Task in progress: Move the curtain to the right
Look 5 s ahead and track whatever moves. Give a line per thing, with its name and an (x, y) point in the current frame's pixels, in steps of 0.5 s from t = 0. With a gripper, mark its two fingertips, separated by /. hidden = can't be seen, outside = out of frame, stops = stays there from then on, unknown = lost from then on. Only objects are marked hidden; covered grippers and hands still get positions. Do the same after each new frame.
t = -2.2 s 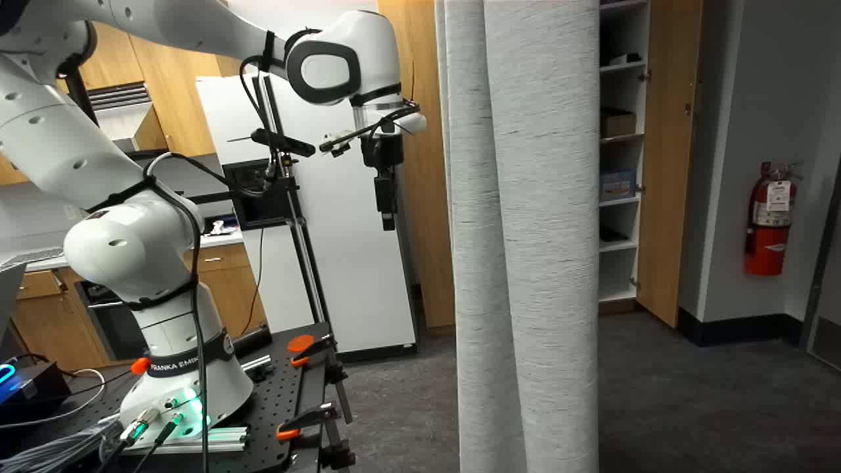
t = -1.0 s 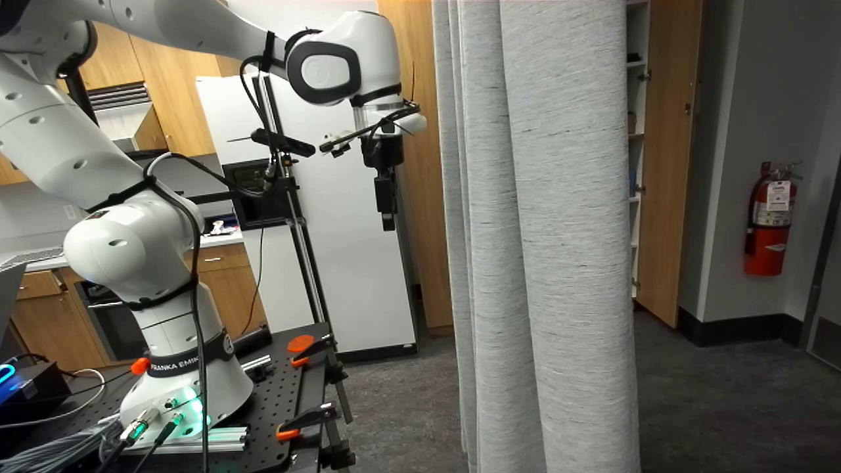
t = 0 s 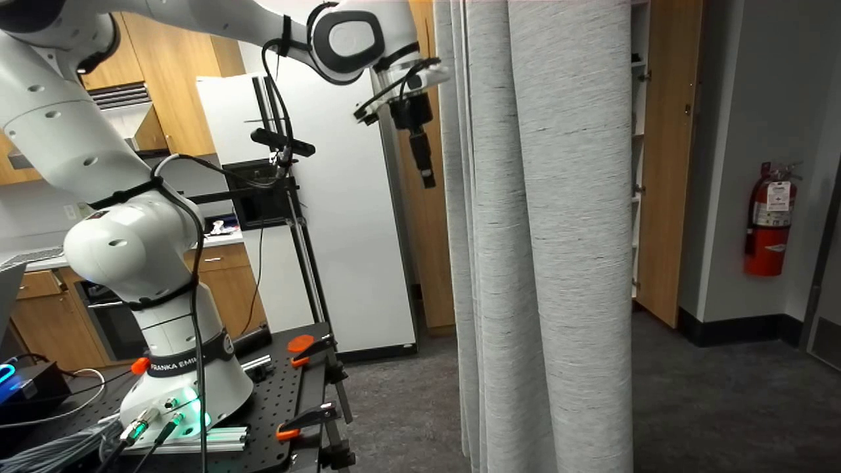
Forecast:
grey curtain: (541, 231) (537, 232) (533, 232) (537, 233) (549, 233) (556, 232) (551, 231) (555, 231) (564, 231) (570, 230) (571, 228)
black robot gripper: (430, 187)/(428, 183) (445, 173)/(442, 170) (460, 159)/(455, 157) (478, 151)/(469, 148) (496, 143)/(483, 136) (513, 118)/(496, 111) (551, 64)/(523, 65) (582, 15)/(543, 30) outside outside outside

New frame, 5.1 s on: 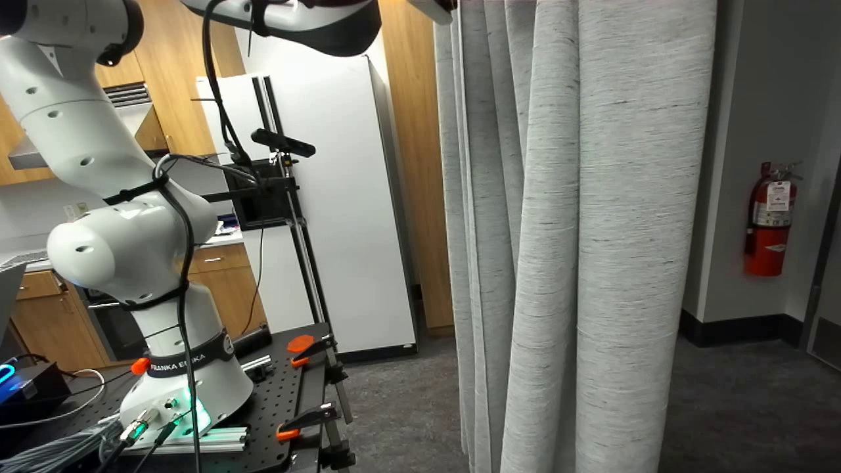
grey curtain: (572, 227) (606, 230) (639, 233) stops

